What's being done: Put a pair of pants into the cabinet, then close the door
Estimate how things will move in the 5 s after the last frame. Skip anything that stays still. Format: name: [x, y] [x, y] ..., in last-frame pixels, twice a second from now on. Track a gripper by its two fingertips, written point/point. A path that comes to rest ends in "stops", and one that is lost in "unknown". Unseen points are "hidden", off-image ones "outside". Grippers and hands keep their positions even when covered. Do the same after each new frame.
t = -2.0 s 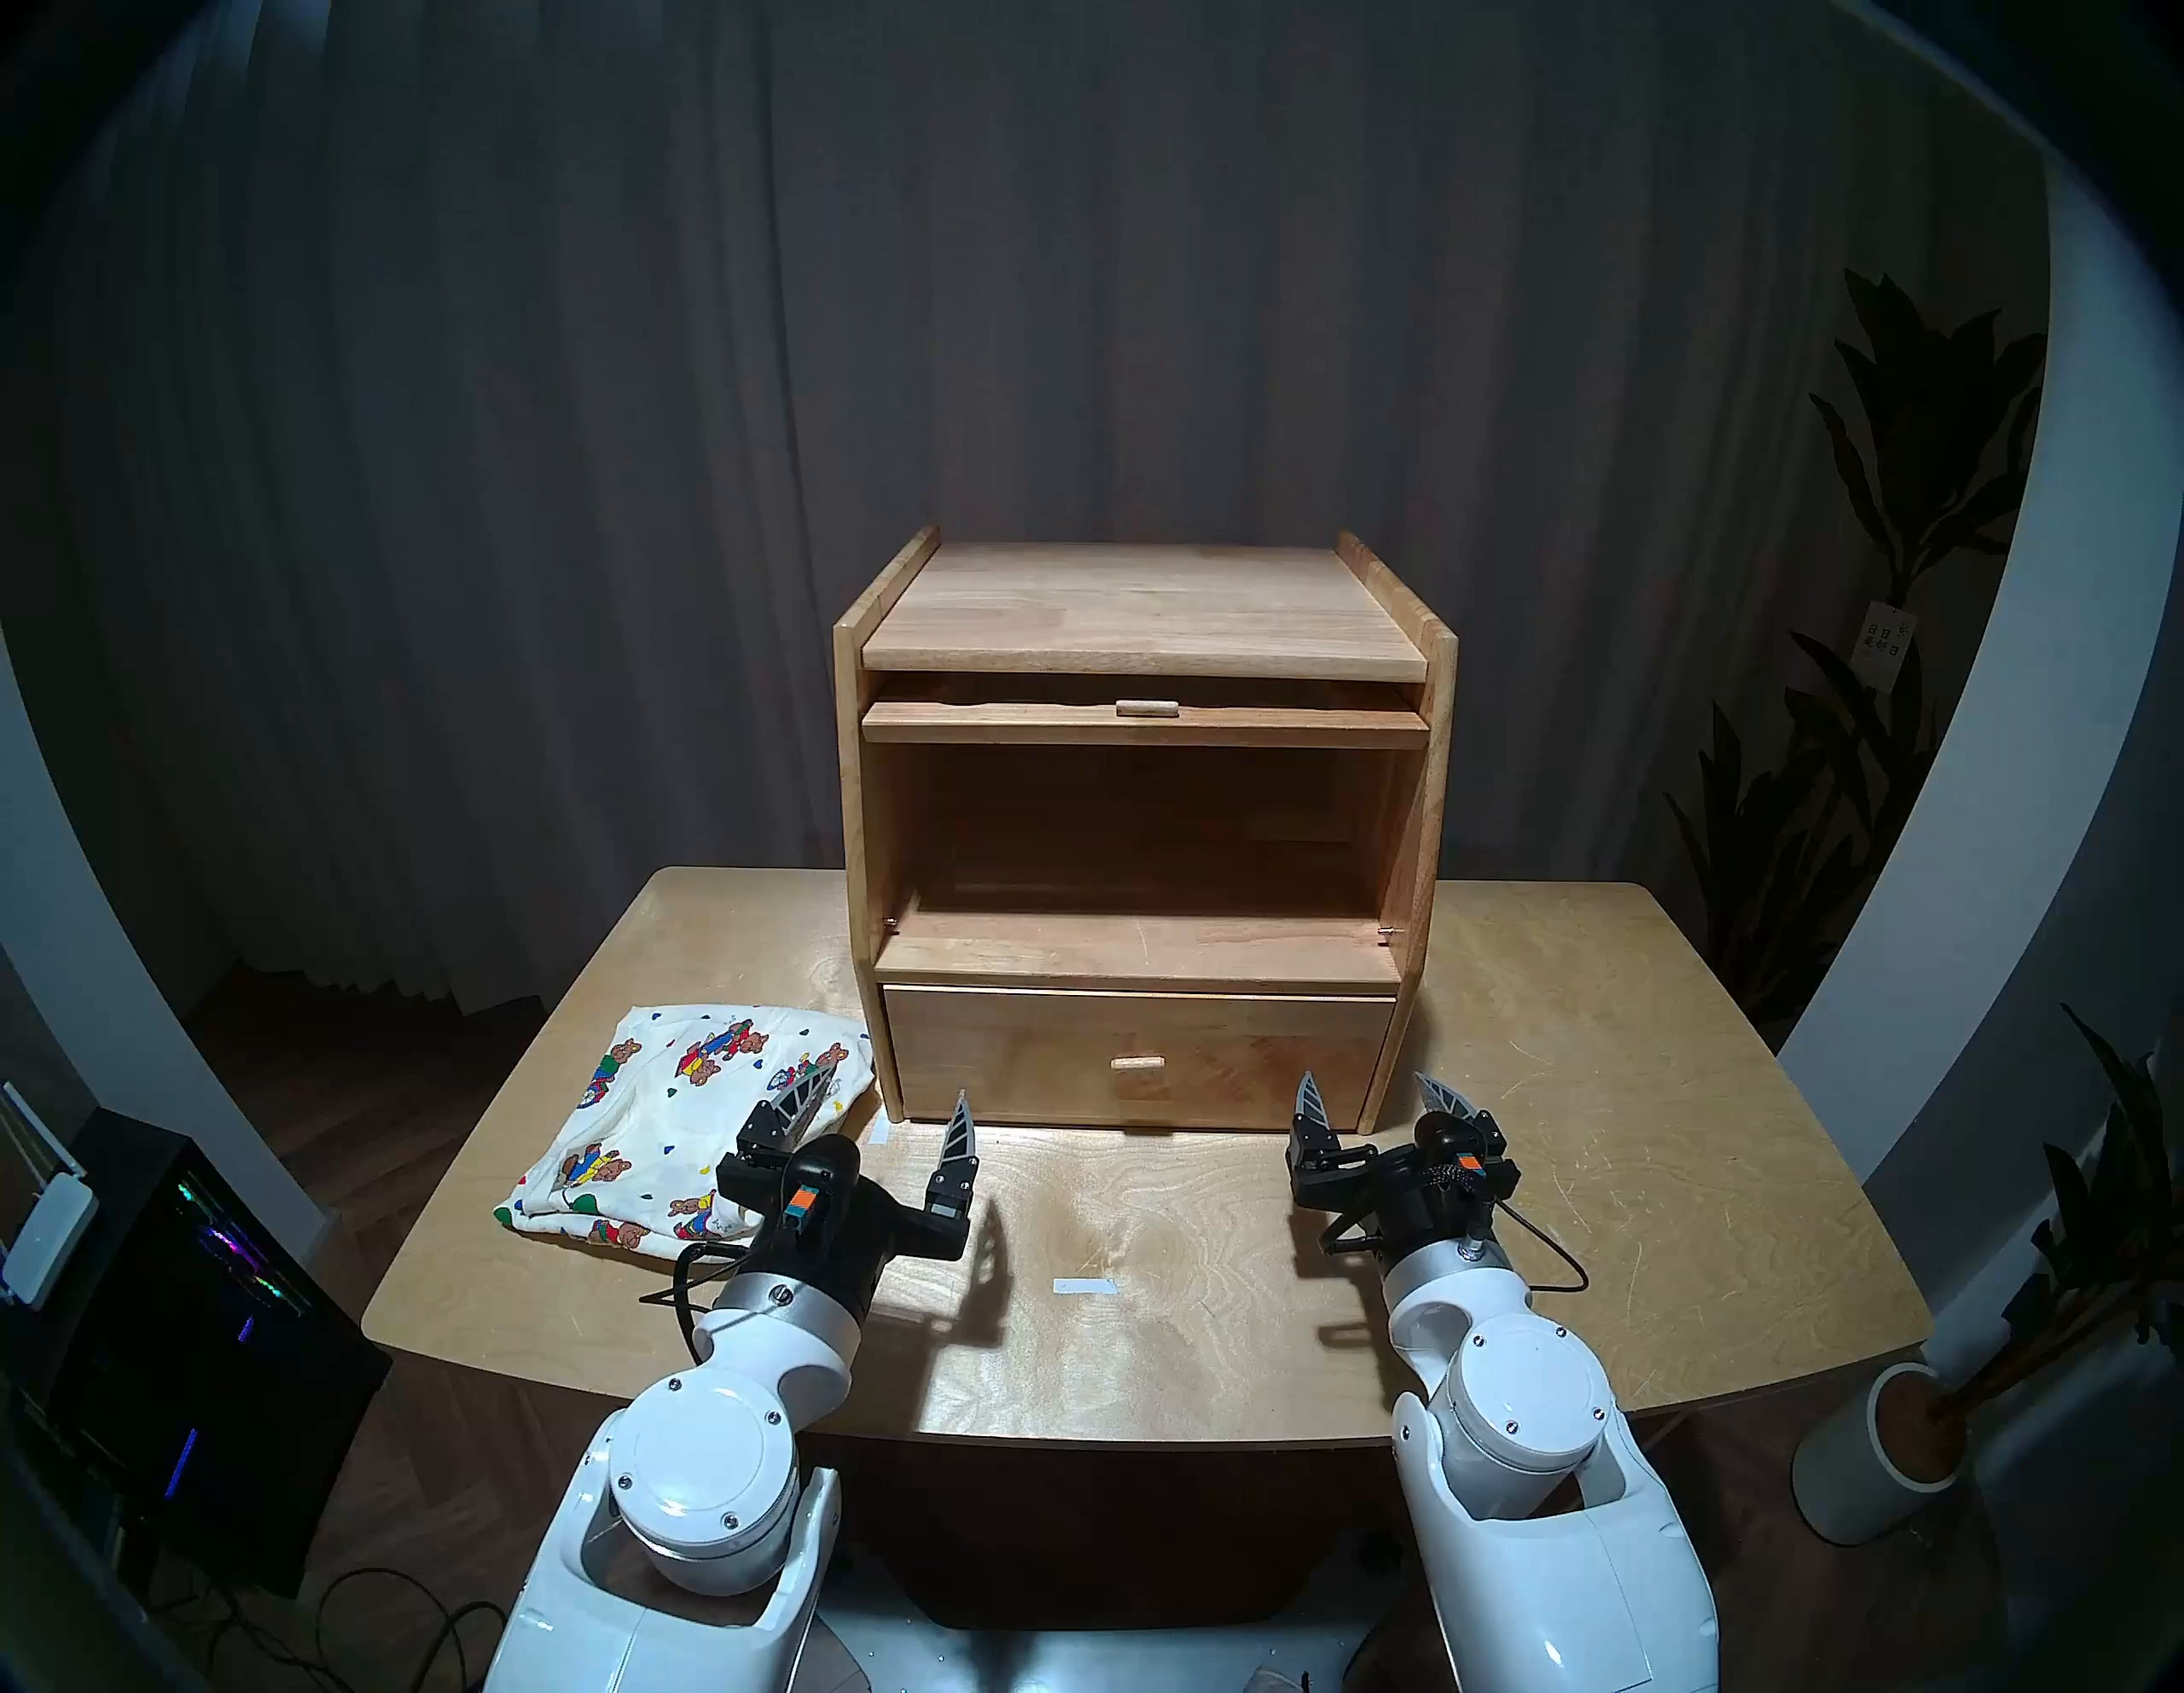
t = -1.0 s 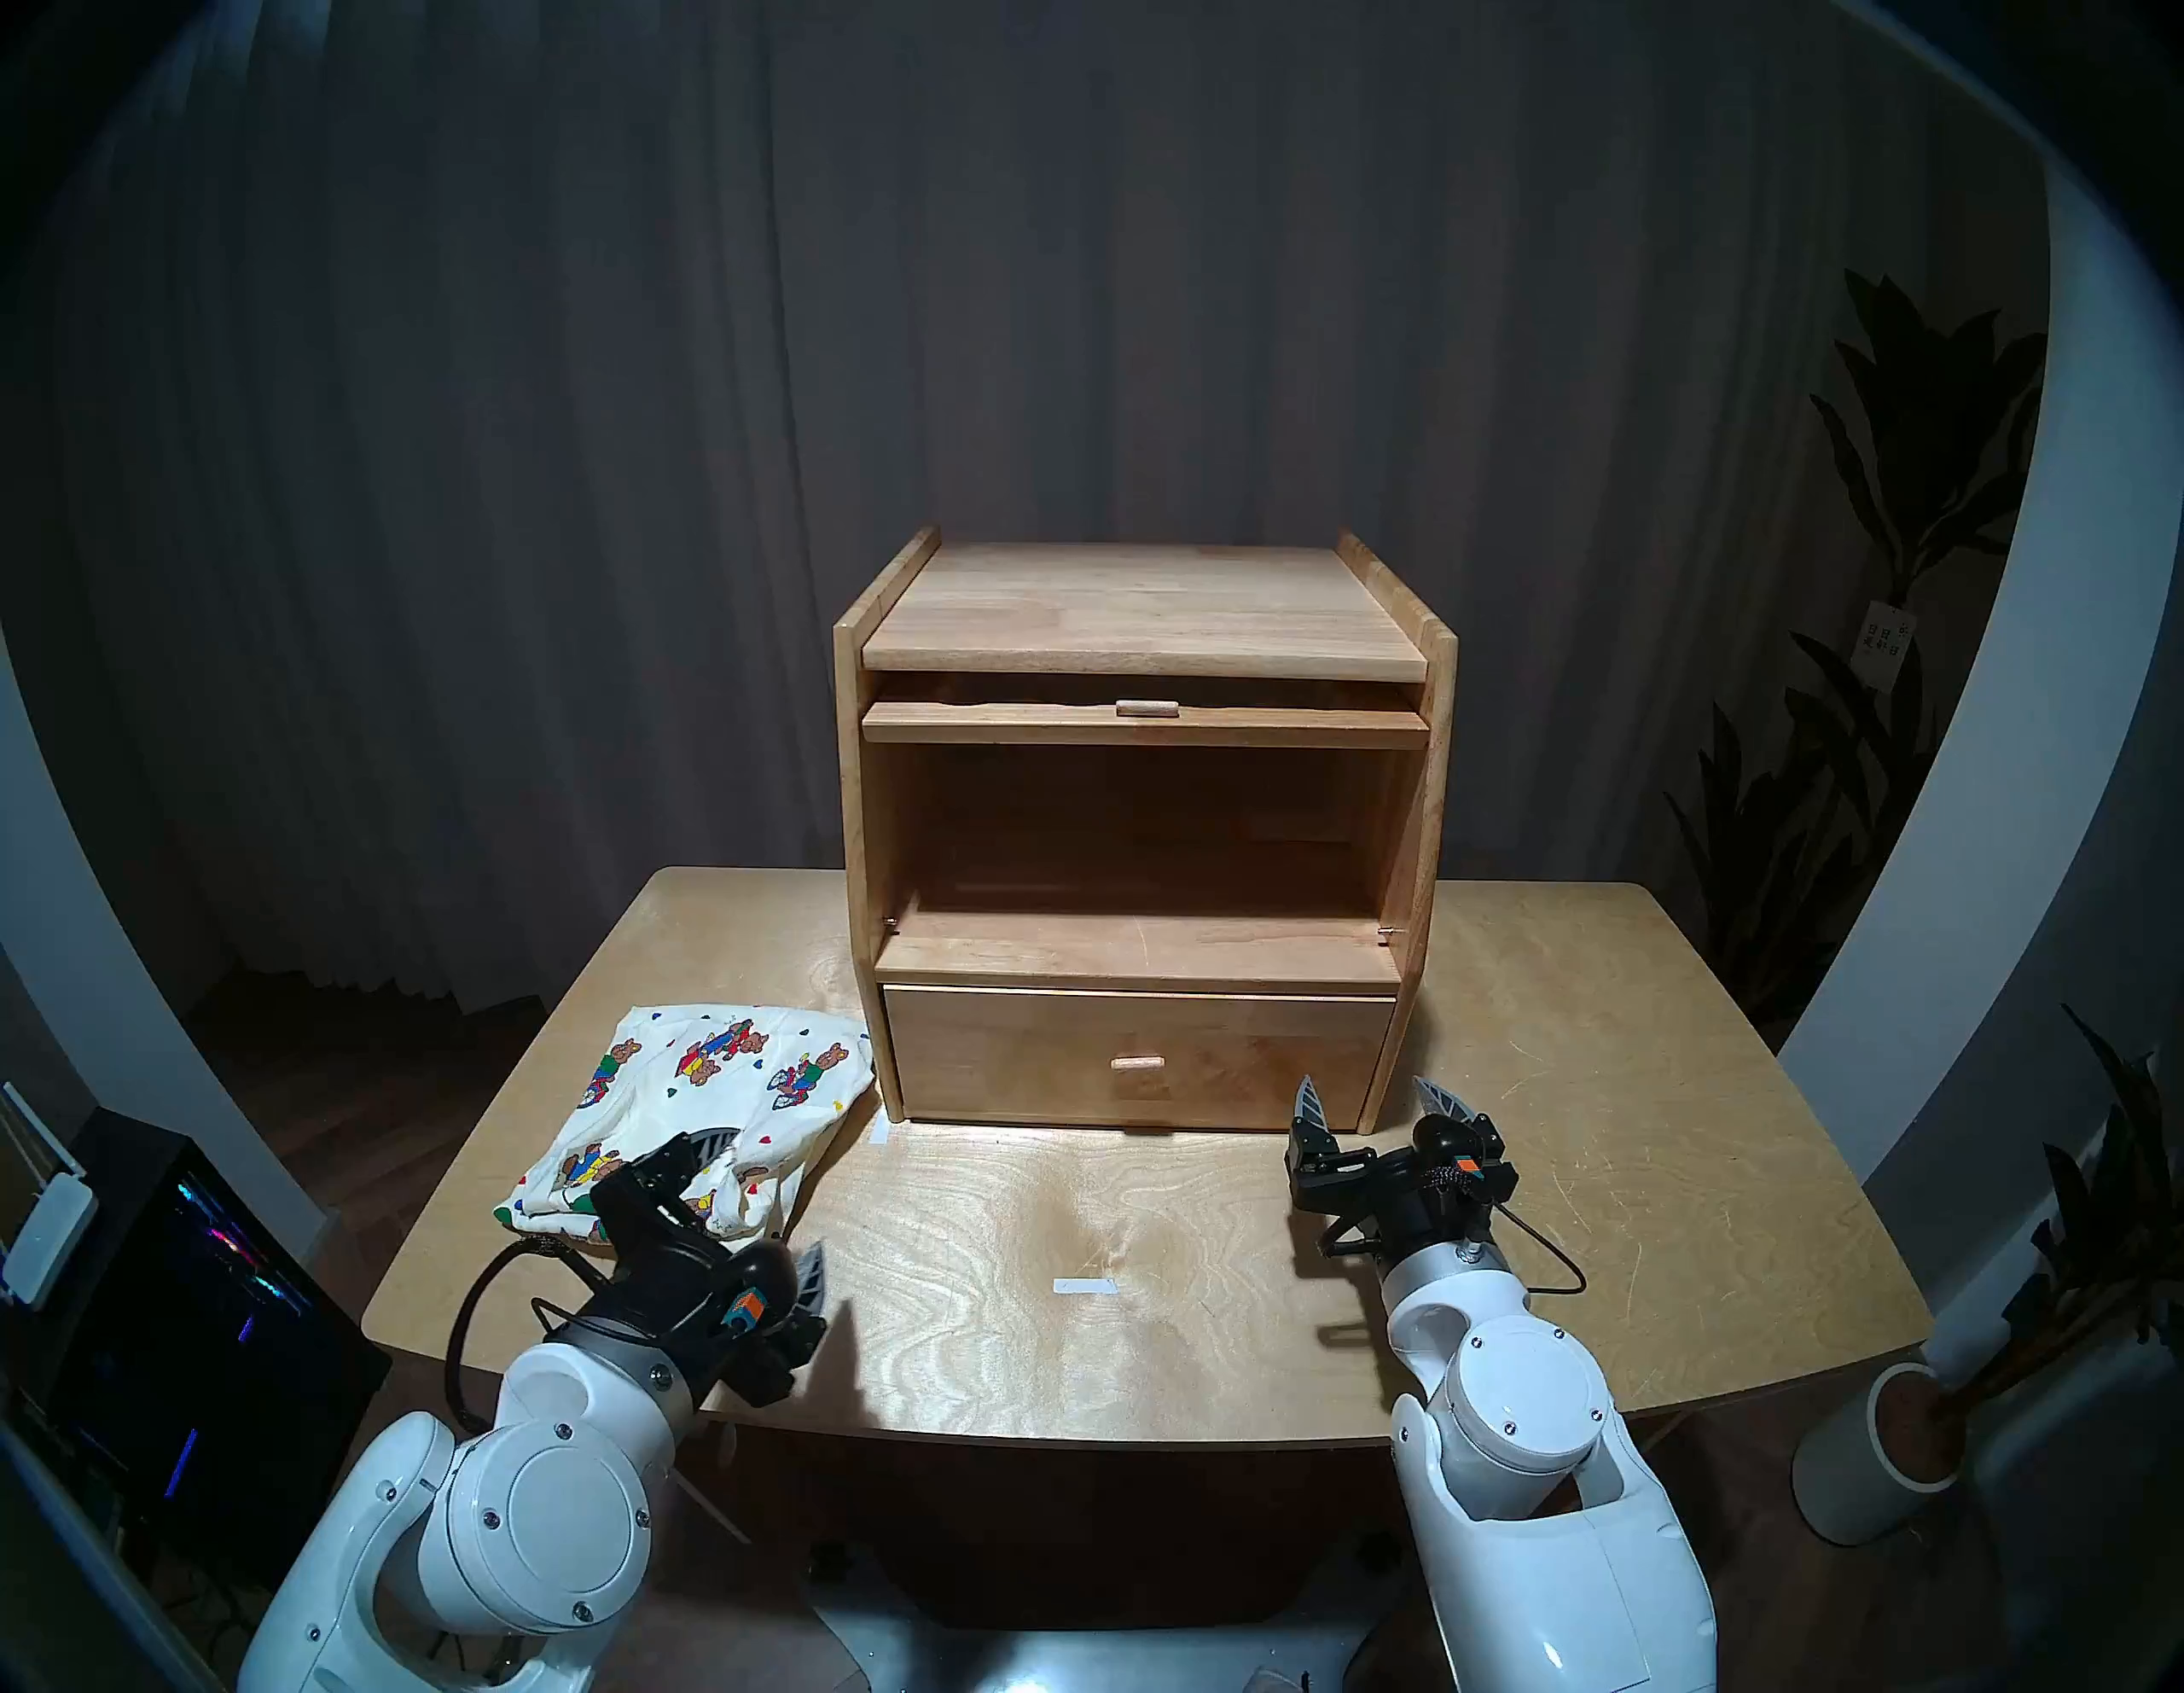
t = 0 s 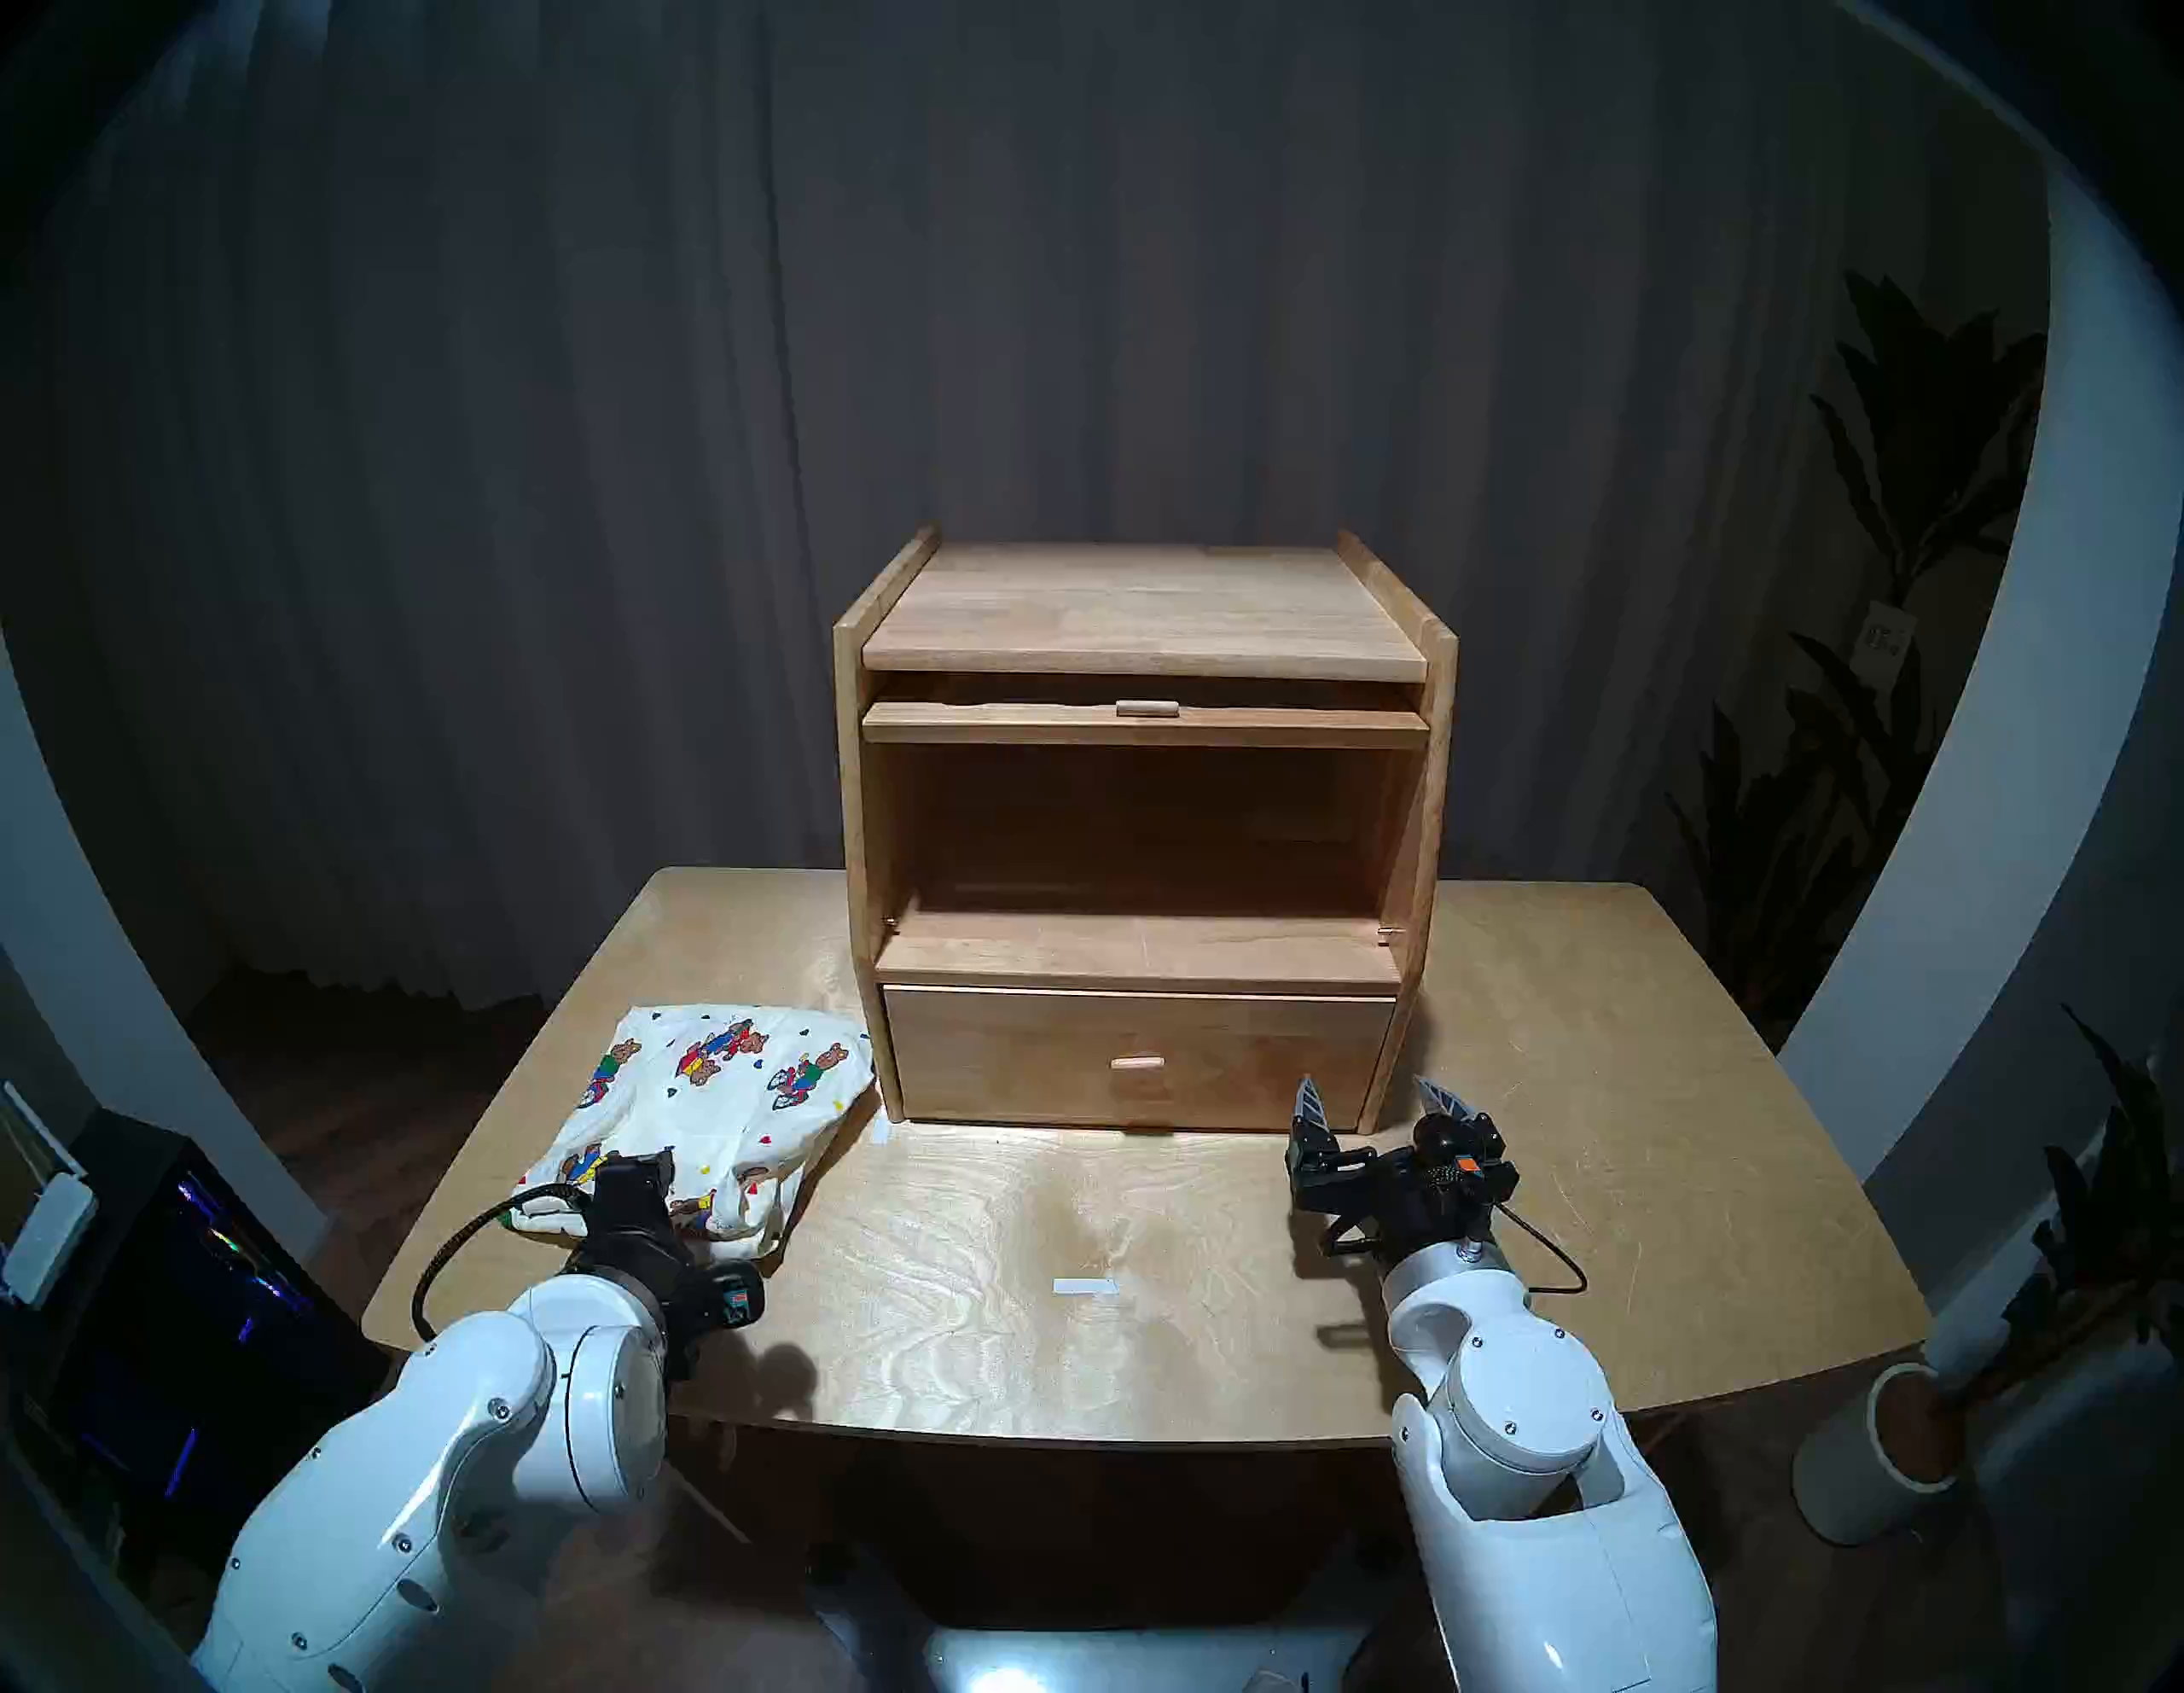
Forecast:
white patterned pants: [693, 1126] [710, 1100] [728, 1075] [747, 1047] [769, 982] [897, 945] [1024, 907] [1125, 878] [1118, 881] [1110, 884] [1126, 861]
robot's left gripper: [670, 1175]/[684, 1283] [646, 1125]/[664, 1222] [692, 1140]/[693, 1143] [737, 1055]/[739, 1057] [741, 897]/[744, 898] [916, 745]/[921, 745] [1001, 743]/[1004, 743] [1060, 759]/[1063, 759] [1069, 697]/[1073, 698] [1089, 864]/[1093, 864] [1046, 813]/[1048, 812]

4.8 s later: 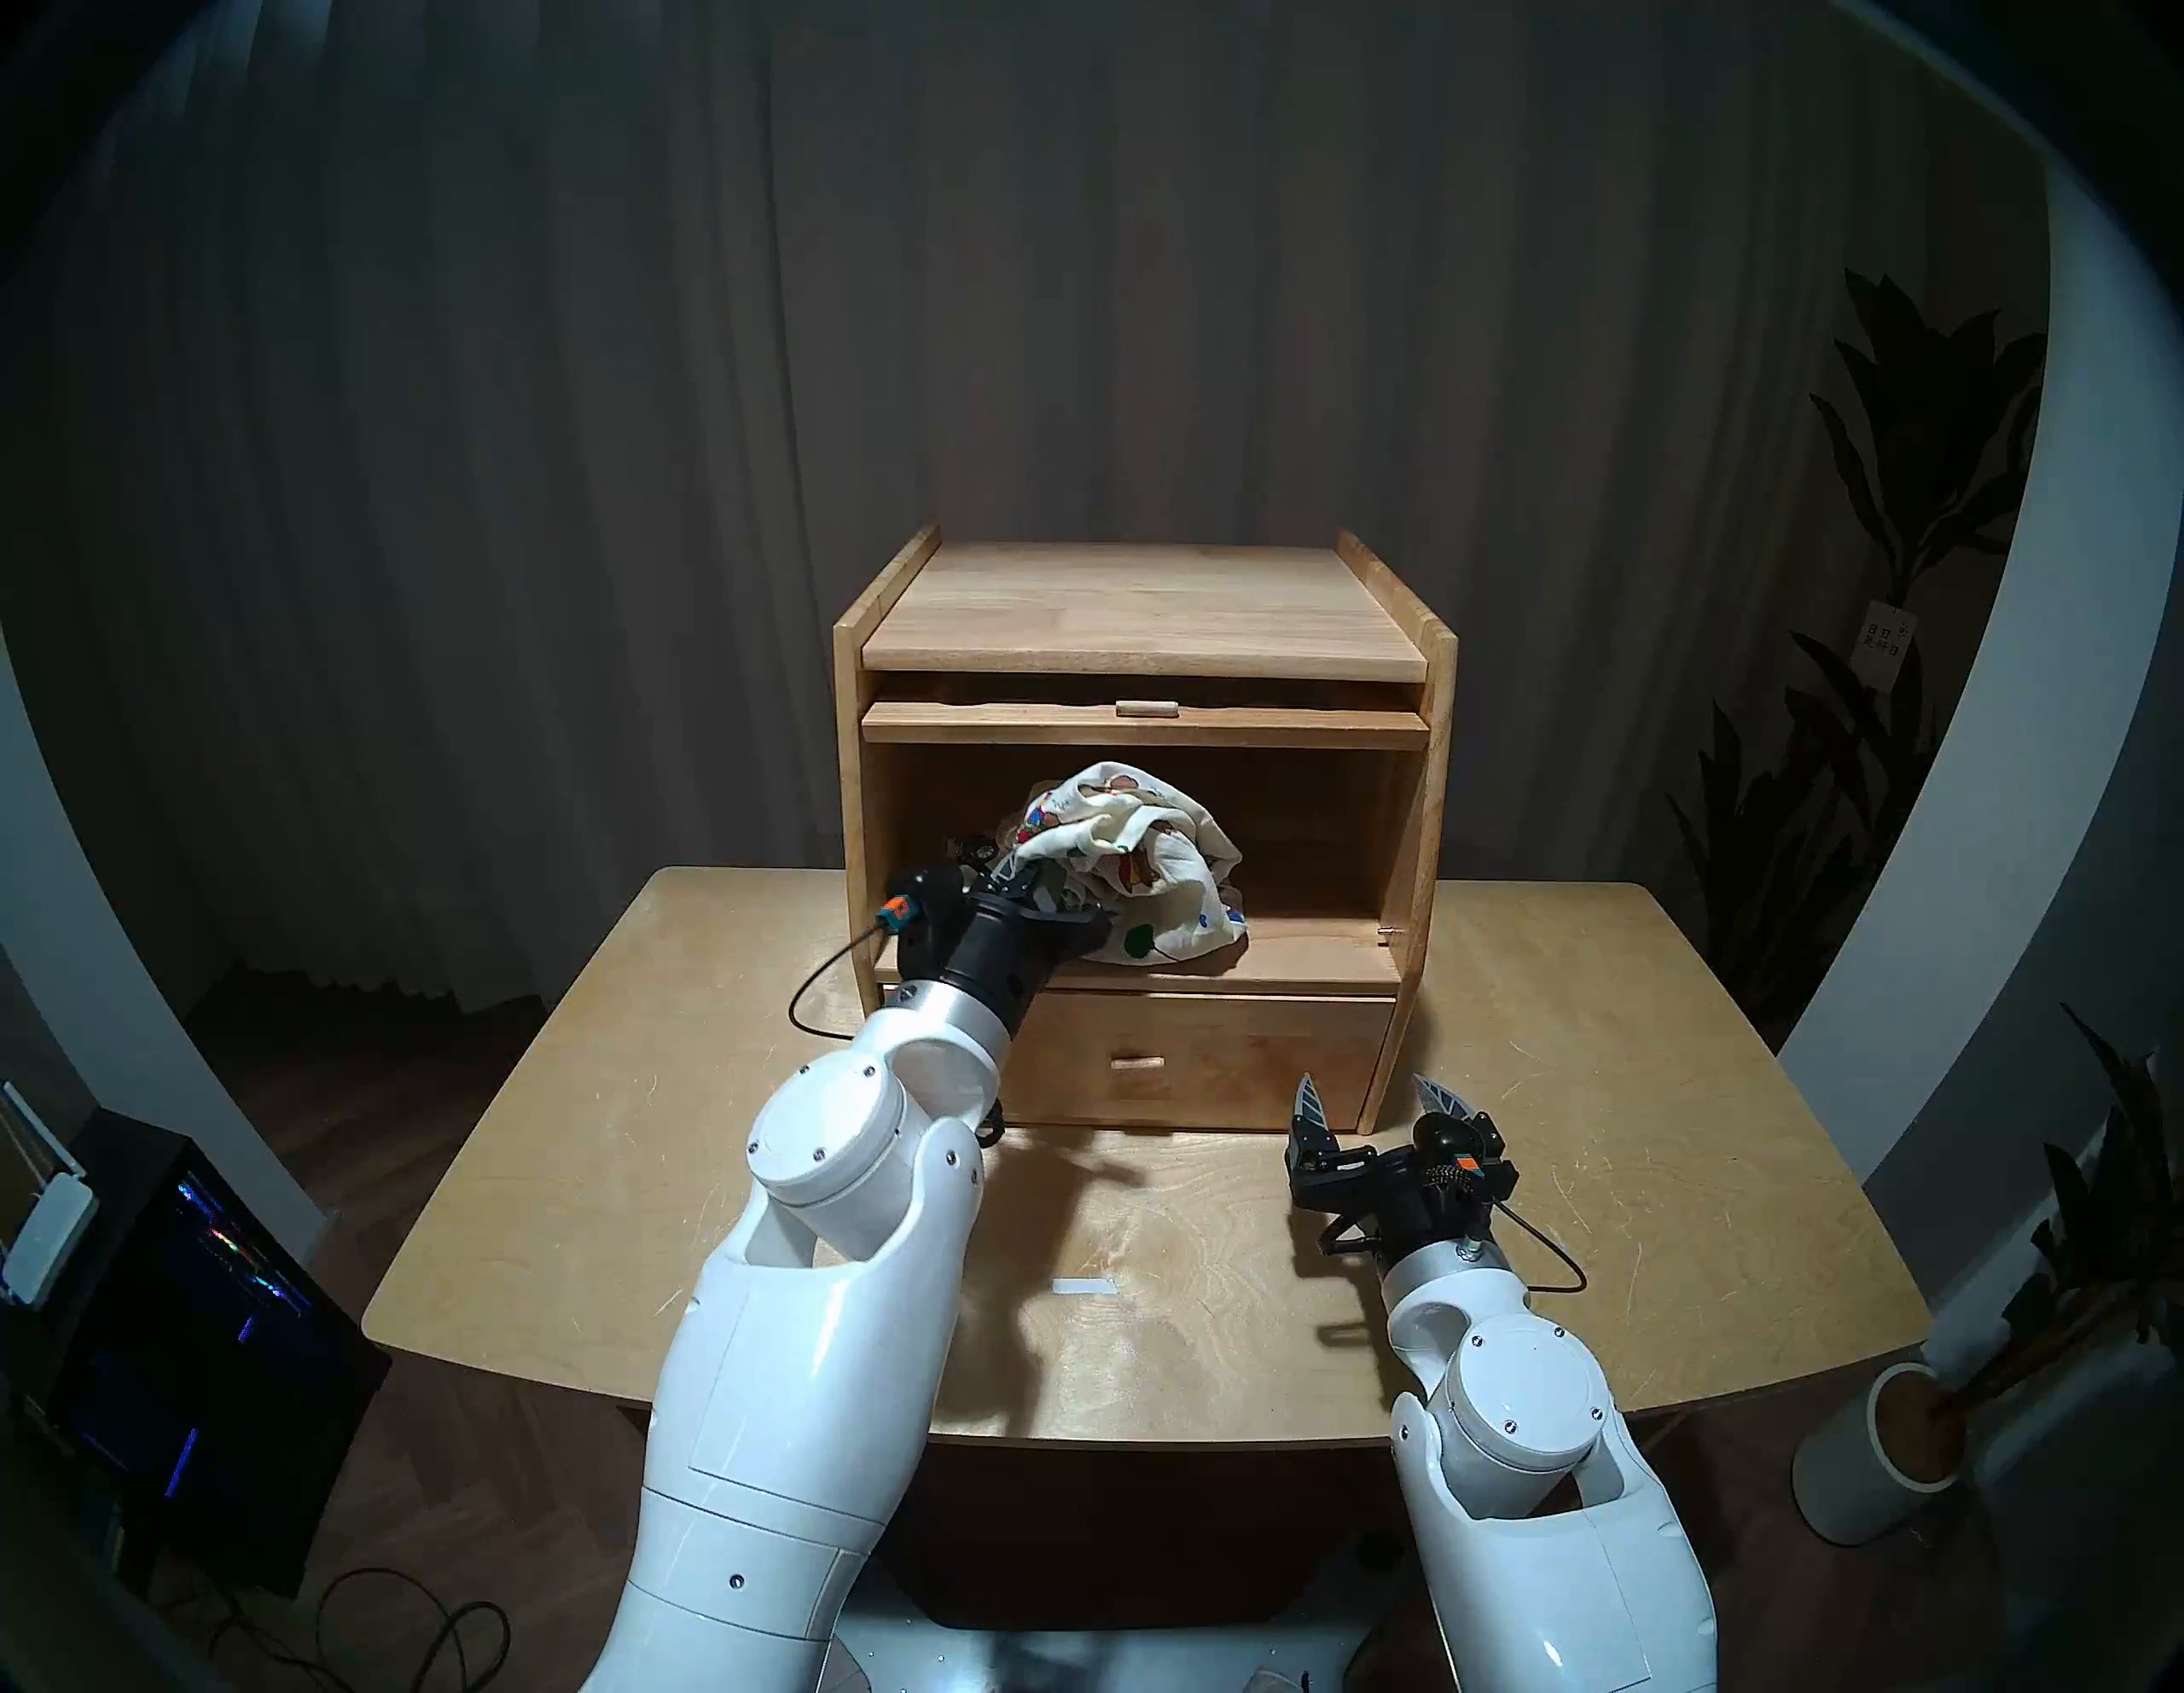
white patterned pants: [1126, 864] [1126, 857] [1106, 843] [1086, 821] [1109, 819] stops
robot's left gripper: [1055, 839]/[1057, 838] [1086, 818]/[1089, 817] [1143, 840]/[1146, 840] [1109, 791]/[1111, 793] [1132, 769]/[1135, 770] [1119, 823]/[1218, 857] [1113, 828]/[1224, 860] [1131, 768]/[1264, 803] [872, 717]/[1016, 746] [647, 789]/[792, 808] [559, 891]/[694, 905]

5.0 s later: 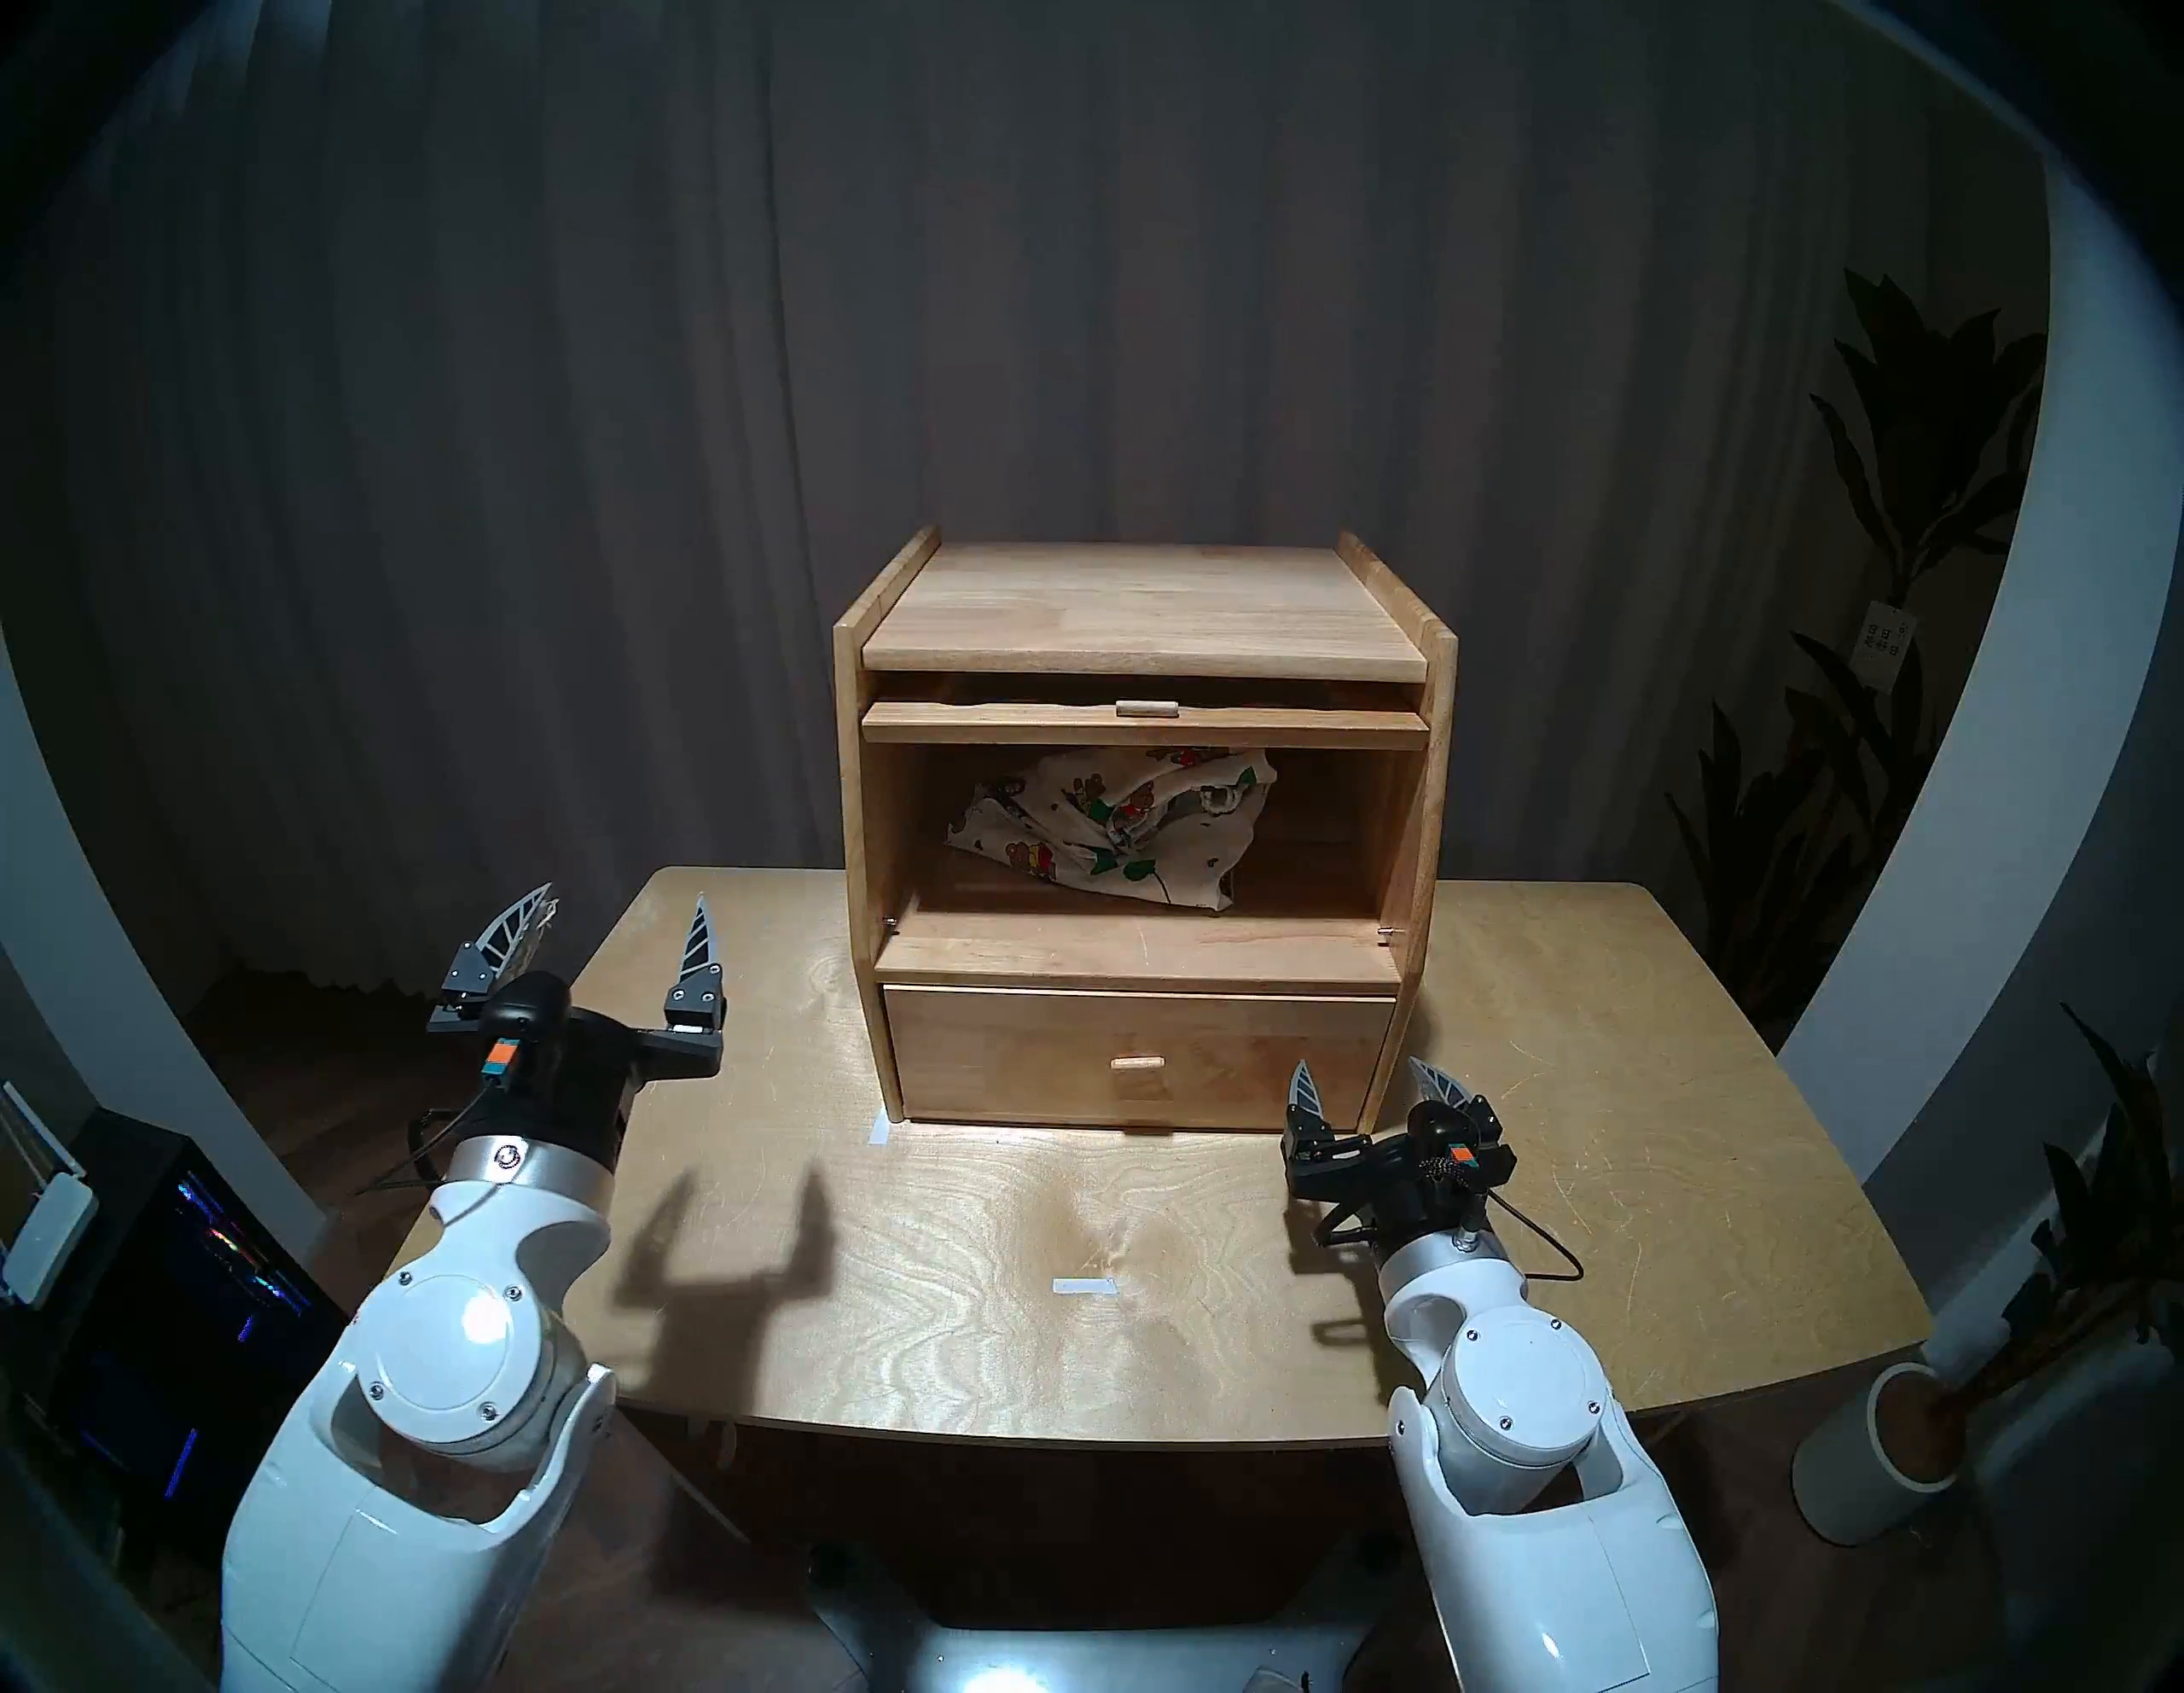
robot's left gripper: [559, 891]/[694, 905] [562, 875]/[693, 895] [561, 871]/[686, 897] [540, 904]/[657, 930] stops
robot's right gripper: [1403, 1060]/[1302, 1064] [1459, 947]/[1344, 979] [1416, 781]/[1301, 858] [1320, 780]/[1216, 854] [1318, 755]/[1236, 849] [1320, 713]/[1286, 809] [1438, 787]/[1361, 868] [1444, 728]/[1368, 818] [1361, 703]/[1322, 795] [1320, 696]/[1295, 787] [1307, 703]/[1278, 791]

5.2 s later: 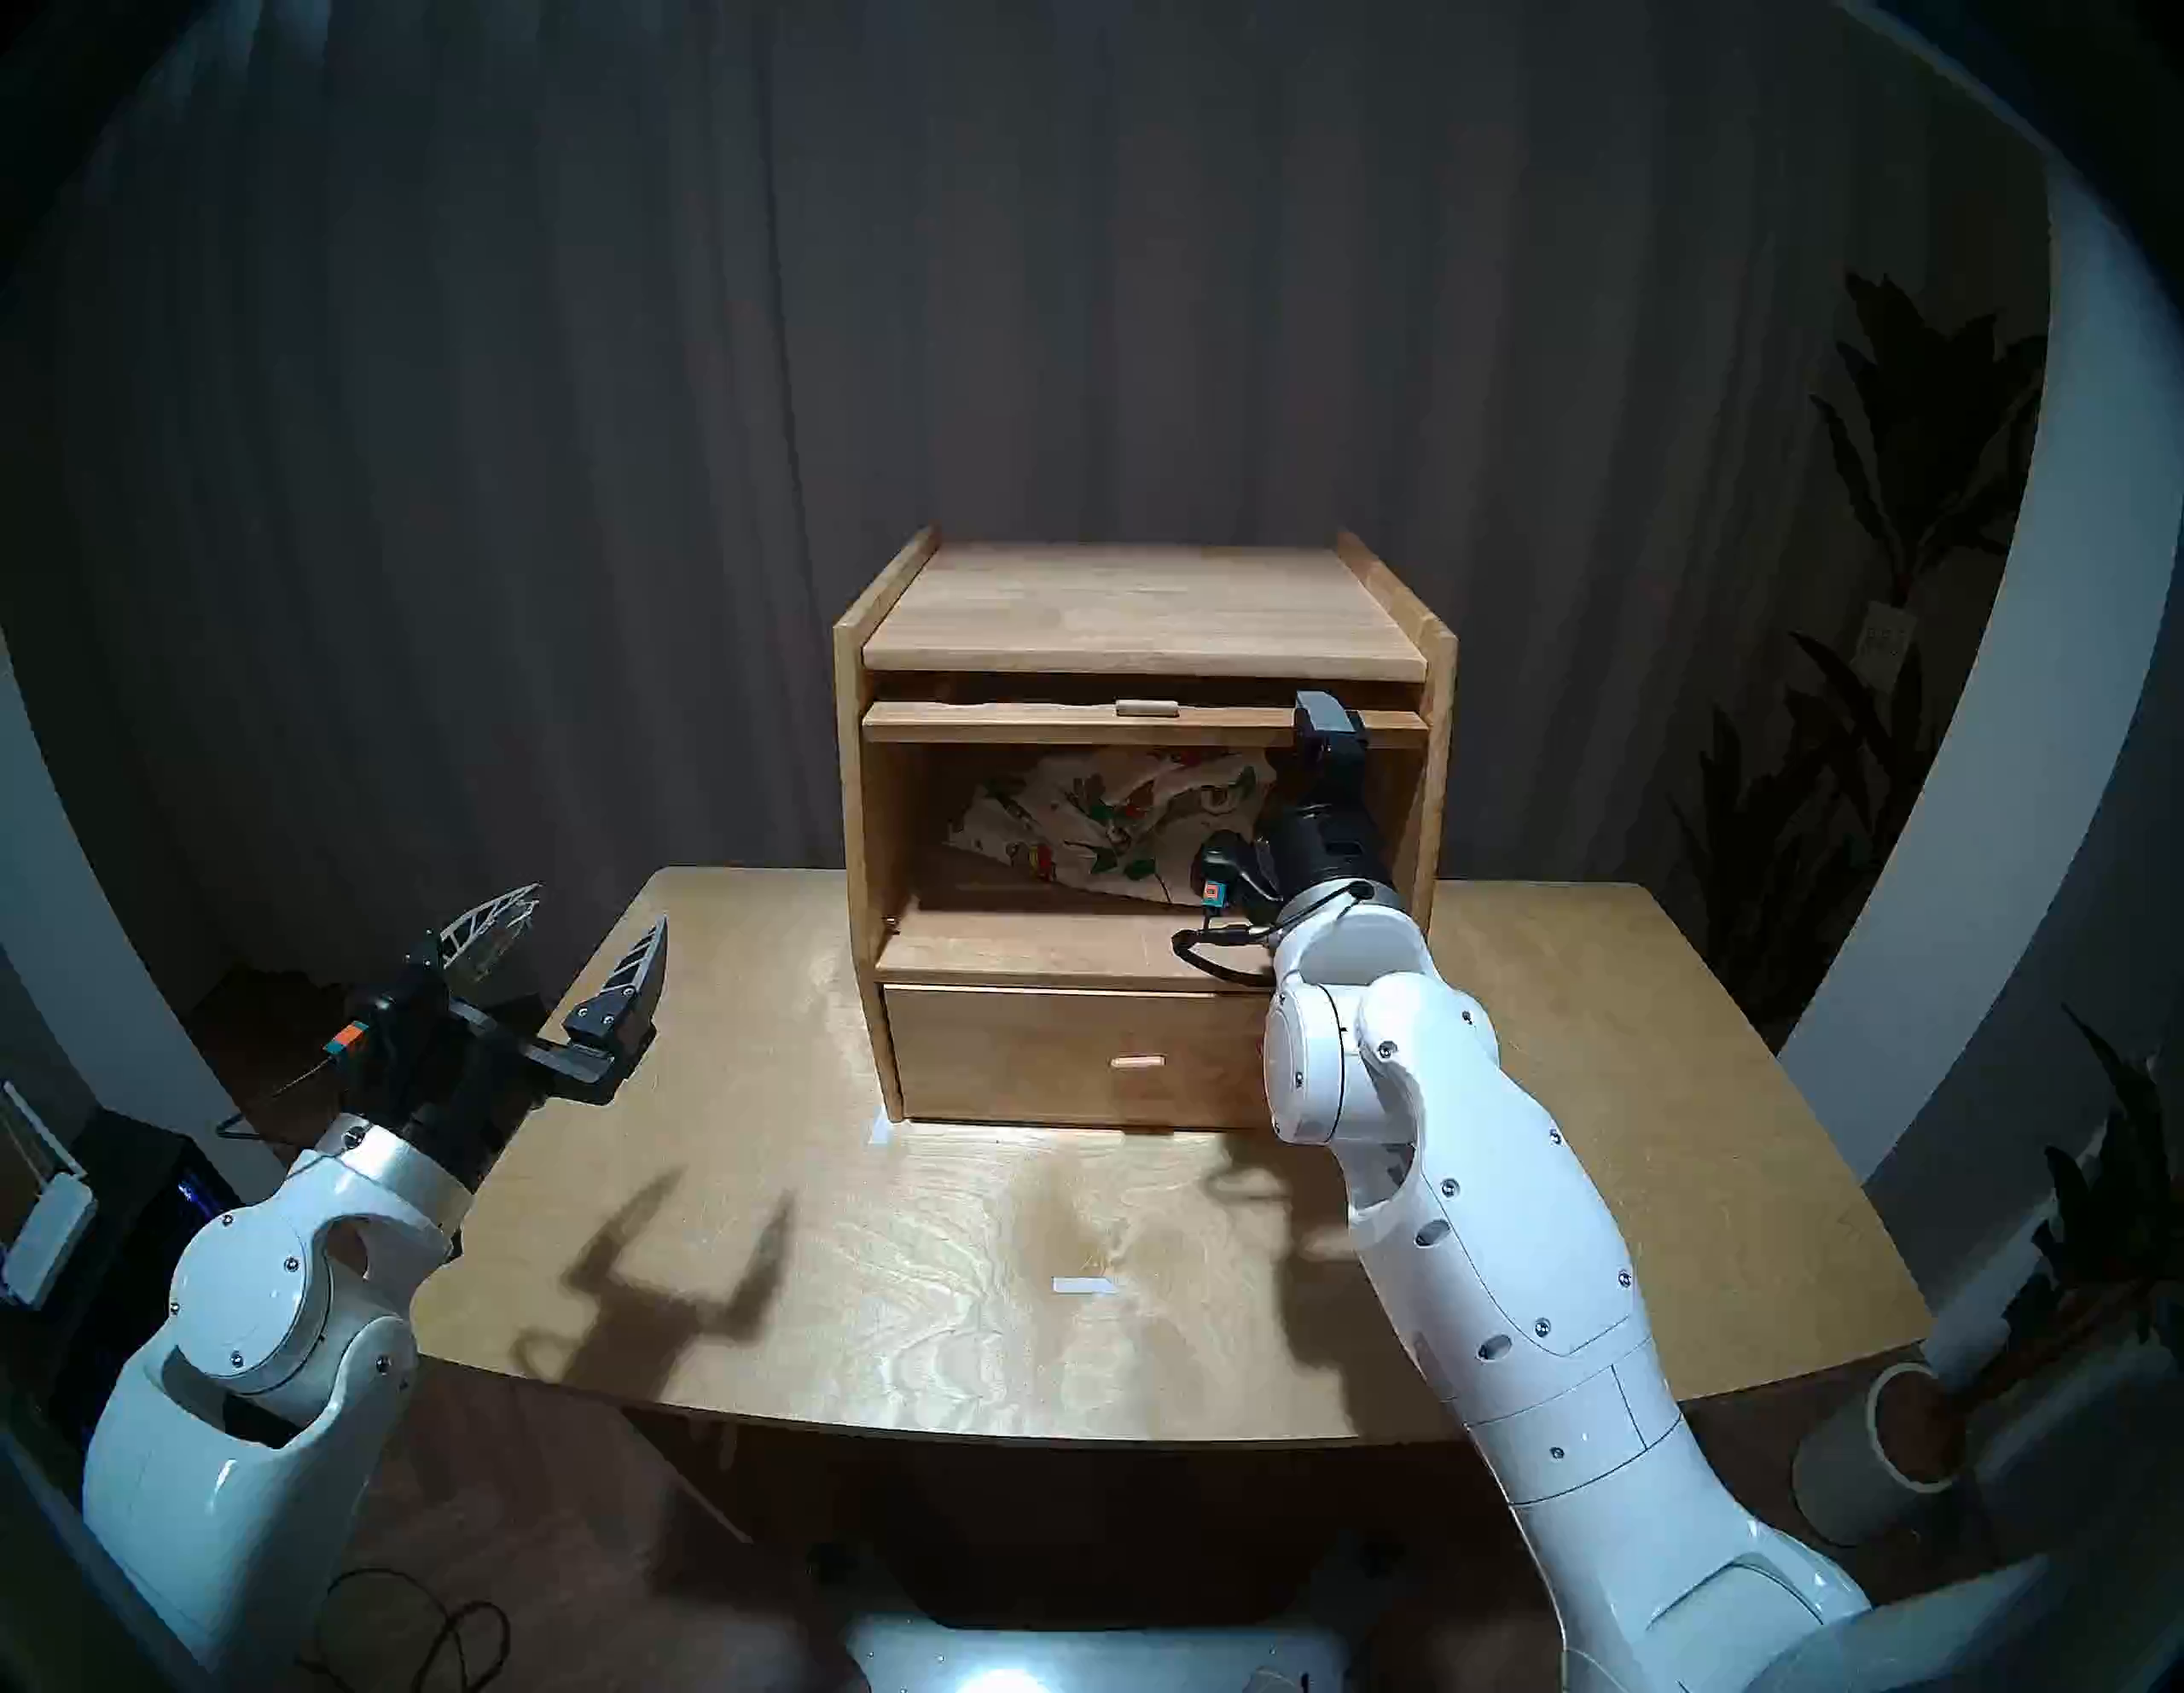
wooden cabinet door with ribbed window: [1143, 676] [1143, 680] [1143, 685] [1142, 692] [1140, 699] [1143, 713] [1147, 725] [1147, 720] [1147, 715] [1147, 714] [1149, 735]
robot's right gripper: [1300, 698]/[1275, 787] [1278, 653]/[1270, 698] [1284, 680]/[1279, 705] [1296, 700]/[1289, 720] [1259, 716]/[1259, 732] [1257, 757]/[1255, 767] [1301, 797]/[1298, 803] [1308, 782]/[1292, 820] [1297, 767]/[1266, 857] [1282, 672]/[1259, 739] [1261, 716]/[1255, 736]

